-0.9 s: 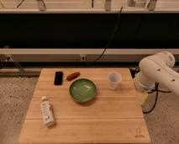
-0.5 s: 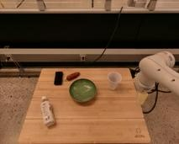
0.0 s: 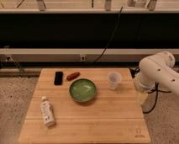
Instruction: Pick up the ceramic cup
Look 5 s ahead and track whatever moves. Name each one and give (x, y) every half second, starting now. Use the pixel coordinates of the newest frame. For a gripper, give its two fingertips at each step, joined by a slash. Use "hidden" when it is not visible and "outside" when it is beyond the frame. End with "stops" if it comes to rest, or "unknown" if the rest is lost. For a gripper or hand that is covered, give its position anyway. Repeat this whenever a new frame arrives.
robot's right gripper: (138, 104)/(133, 84) (138, 104)/(133, 84) (134, 100)/(128, 81) (130, 98)/(124, 79) (129, 96)/(122, 78) (127, 94)/(120, 76) (126, 93)/(118, 76) (125, 93)/(116, 77) (123, 93)/(114, 78) (120, 95)/(111, 80) (120, 97)/(111, 82)

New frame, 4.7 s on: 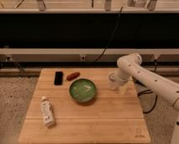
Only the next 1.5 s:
robot's right gripper: (120, 96)/(111, 81) (120, 96)/(112, 83) (118, 92)/(115, 88) (118, 88)/(117, 87)

